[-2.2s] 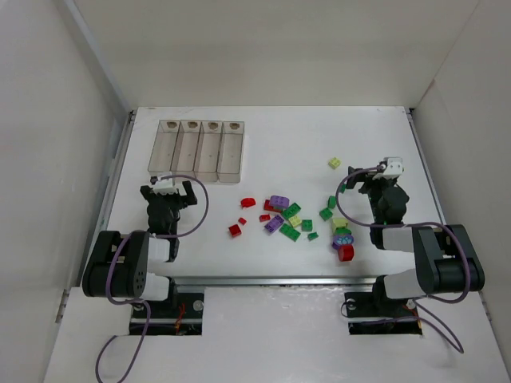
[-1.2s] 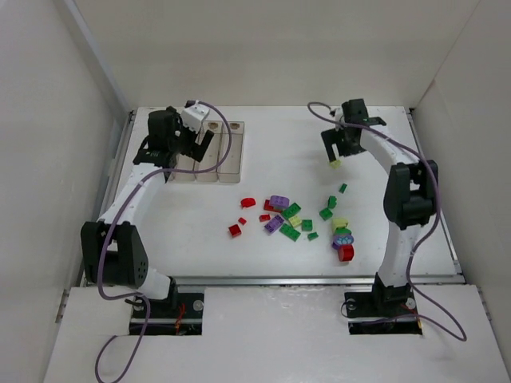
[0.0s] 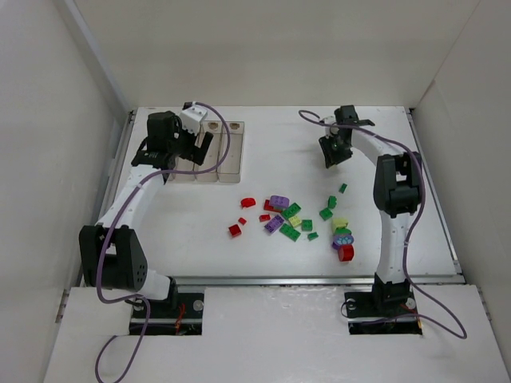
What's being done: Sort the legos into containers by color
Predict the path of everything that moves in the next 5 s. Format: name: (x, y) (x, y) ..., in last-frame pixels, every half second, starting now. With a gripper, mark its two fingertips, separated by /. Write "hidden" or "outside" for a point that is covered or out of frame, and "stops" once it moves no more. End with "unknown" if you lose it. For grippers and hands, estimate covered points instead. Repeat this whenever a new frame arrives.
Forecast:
lime yellow square brick: hidden (286, 97) (254, 111) (250, 121) (248, 127) (250, 129) (251, 129) (252, 128) hidden hidden hidden
robot's left gripper: (181, 135)/(206, 149) (218, 106)/(234, 133) (241, 111)/(253, 142) (244, 109)/(254, 132) (248, 112)/(257, 135) (248, 113)/(257, 139) (250, 110)/(258, 137) (254, 120)/(258, 136) (255, 124)/(259, 134) (229, 132)/(235, 139) (226, 145)/(233, 151)
robot's right gripper: (327, 166)/(334, 164) (281, 102)/(285, 101) (251, 117)/(255, 117) (243, 131)/(247, 130) (245, 133)/(249, 133) (247, 135)/(251, 135) (249, 134)/(252, 134) (250, 136)/(254, 136) (250, 136)/(255, 134) (271, 127)/(289, 129) (309, 149)/(332, 155)

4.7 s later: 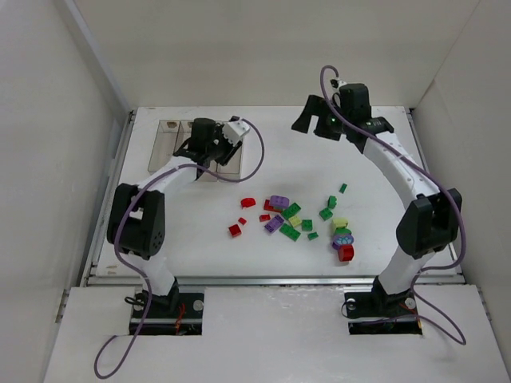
tiny green brick: (343, 188) (343, 188) (343, 188) (343, 188) (320, 153) (276, 131) (258, 132) (256, 132) (255, 132) hidden hidden
robot's left gripper: (228, 146)/(233, 152) (224, 142)/(235, 152) (221, 127)/(234, 137) (219, 127)/(231, 137) (228, 124)/(237, 135) (245, 104)/(258, 139) (253, 112)/(264, 144) (260, 121)/(266, 144) (261, 127)/(265, 139) (242, 125)/(248, 135) (212, 136)/(219, 142)
robot's right gripper: (292, 127)/(314, 132) (321, 164)/(344, 172) (333, 178)/(353, 186) (339, 187)/(347, 190) (328, 173)/(331, 174) (260, 135)/(261, 133) (258, 136)/(260, 135) (255, 137)/(257, 136) (255, 136)/(257, 134) (272, 129)/(289, 127) (295, 134)/(317, 138)

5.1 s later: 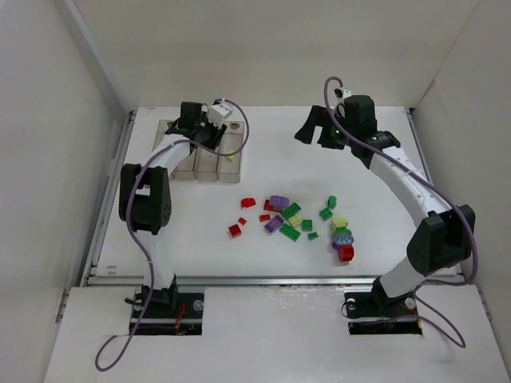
small green brick: (331, 202) (331, 202) (331, 202) (331, 202) (331, 196) (321, 154) (290, 135) (265, 129) (264, 125) hidden hidden
robot's left gripper: (212, 137)/(218, 143) (204, 132)/(218, 142) (185, 101)/(211, 117) (189, 111)/(215, 128) (198, 119)/(222, 137) (231, 112)/(245, 143) (241, 107)/(257, 137) (257, 110)/(266, 135) (260, 121)/(263, 129) (250, 125)/(254, 132) (204, 148)/(209, 151)
robot's right gripper: (296, 135)/(318, 139) (298, 140)/(320, 144) (313, 154)/(337, 158) (324, 189)/(340, 191) (332, 199)/(337, 199) (321, 161)/(325, 162) (294, 122)/(297, 124) (262, 122)/(265, 124) (261, 116)/(263, 118) (262, 118)/(277, 132) (292, 131)/(312, 143)

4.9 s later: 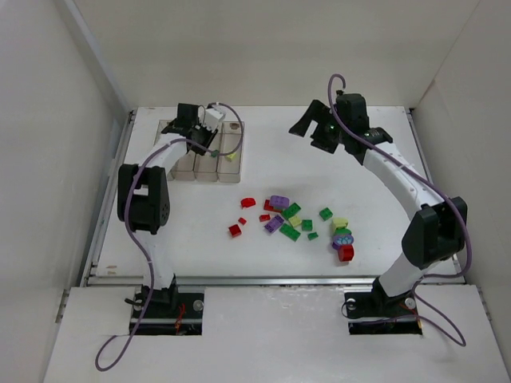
green square brick: (326, 214) (326, 214) (326, 214) (326, 214) (324, 203) (298, 116) (285, 117) (279, 125) (278, 132) hidden hidden
robot's left gripper: (202, 145)/(207, 148) (193, 140)/(215, 153) (175, 73)/(206, 86) (194, 95)/(222, 109) (212, 104)/(233, 127) (246, 105)/(261, 137) (272, 101)/(285, 135) (276, 114)/(284, 142) (278, 121)/(282, 140) (277, 127)/(279, 138) (221, 122)/(228, 128)
robot's right gripper: (291, 130)/(311, 142) (298, 141)/(320, 150) (319, 195)/(341, 195) (317, 215)/(334, 211) (319, 203)/(329, 202) (293, 103)/(298, 107) (276, 111)/(281, 115) (273, 121)/(277, 125) (271, 128)/(275, 131) (268, 128)/(278, 136) (299, 132)/(316, 143)

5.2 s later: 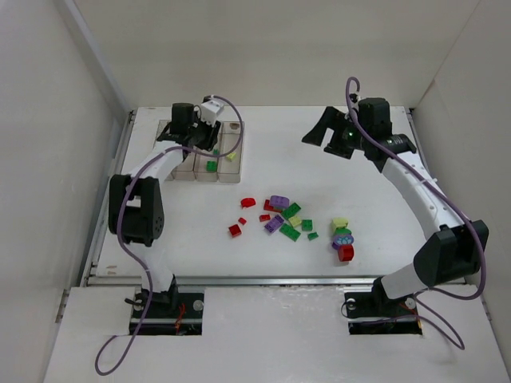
robot's left gripper: (209, 136)/(216, 140) (201, 137)/(214, 144) (194, 119)/(212, 132) (183, 102)/(212, 121) (186, 122)/(214, 140) stops
robot's right gripper: (303, 139)/(323, 148) (307, 145)/(329, 153) (315, 151)/(340, 157) (306, 203)/(330, 200) (296, 209)/(309, 208) (298, 205)/(301, 204) (298, 205)/(298, 205) (291, 207)/(302, 204) (290, 206)/(297, 204) (279, 213)/(301, 205) (274, 212)/(295, 204)

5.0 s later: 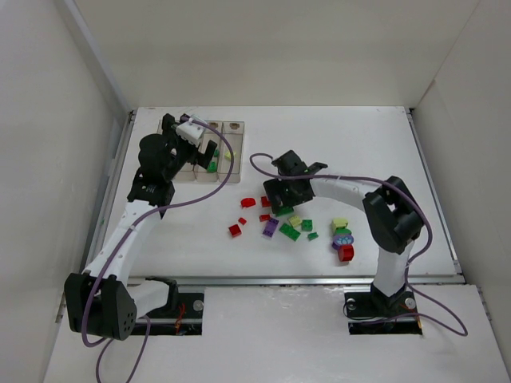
long green brick: (283, 210) (284, 210) (309, 166) (279, 149) (268, 149) (267, 152) hidden hidden hidden hidden (211, 144)
robot's left gripper: (186, 124)/(215, 142) (186, 124)/(215, 142) (212, 127)/(231, 154) (257, 118)/(267, 153) (271, 127)/(277, 156) (274, 142)/(276, 152) (249, 126)/(254, 134) (207, 121)/(213, 125) (209, 132)/(216, 136) (204, 124)/(222, 137) (193, 95)/(213, 116)
robot's right gripper: (274, 211)/(295, 204) (277, 211)/(293, 205) (299, 164)/(317, 163) (273, 142)/(286, 141) (265, 147)/(276, 145) (264, 146)/(276, 144) (284, 138)/(305, 142) (302, 139)/(325, 145) (297, 142)/(321, 147) (298, 140)/(322, 145) (274, 184)/(296, 174)

